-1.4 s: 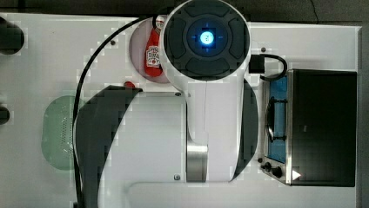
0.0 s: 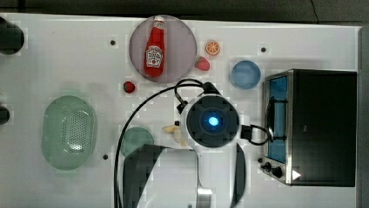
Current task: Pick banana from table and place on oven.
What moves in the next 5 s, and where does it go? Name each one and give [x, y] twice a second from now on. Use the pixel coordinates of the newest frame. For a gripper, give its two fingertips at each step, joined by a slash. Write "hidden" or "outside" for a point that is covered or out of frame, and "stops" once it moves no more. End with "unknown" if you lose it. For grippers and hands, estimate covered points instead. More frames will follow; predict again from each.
peeled yellow banana: [178, 134] [178, 134] [178, 134] hidden hidden hidden hidden [247, 121] [304, 125] hidden hidden
gripper: [208, 143]/[188, 116] [199, 133]/[180, 112] [193, 136]/[177, 118] [179, 138]/[166, 126] [180, 131]/[173, 124] [184, 117]/[176, 109] [195, 128]/[185, 117] [250, 121]/[241, 107] [307, 132]/[297, 122] [341, 145]/[331, 138] [351, 148]/[325, 134]

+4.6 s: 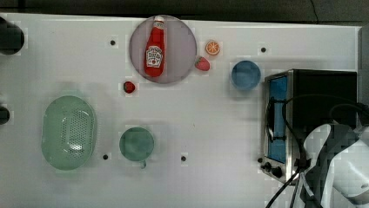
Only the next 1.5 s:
gripper: [341, 146]/[330, 138] [350, 148]/[324, 133] [354, 139]/[321, 123] [351, 126]/[312, 102]

